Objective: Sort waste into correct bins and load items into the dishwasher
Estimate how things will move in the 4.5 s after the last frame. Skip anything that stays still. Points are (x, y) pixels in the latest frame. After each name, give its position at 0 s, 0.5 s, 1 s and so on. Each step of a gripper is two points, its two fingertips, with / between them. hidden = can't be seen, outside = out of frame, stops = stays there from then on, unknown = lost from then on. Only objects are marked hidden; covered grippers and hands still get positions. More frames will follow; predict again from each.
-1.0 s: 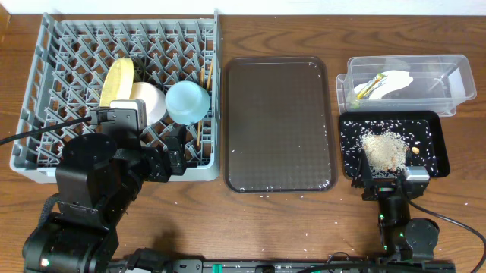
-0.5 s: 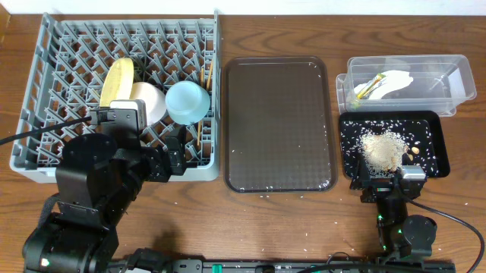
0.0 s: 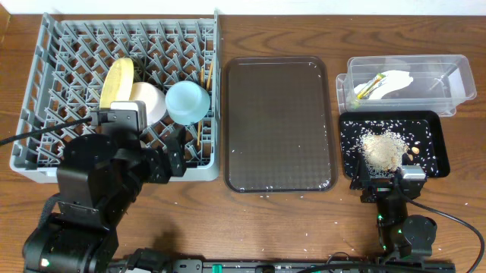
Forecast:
robot's left gripper: (135, 122)/(182, 125) (89, 133)/(137, 124) (106, 160)/(146, 150) (130, 157)/(165, 150) stops

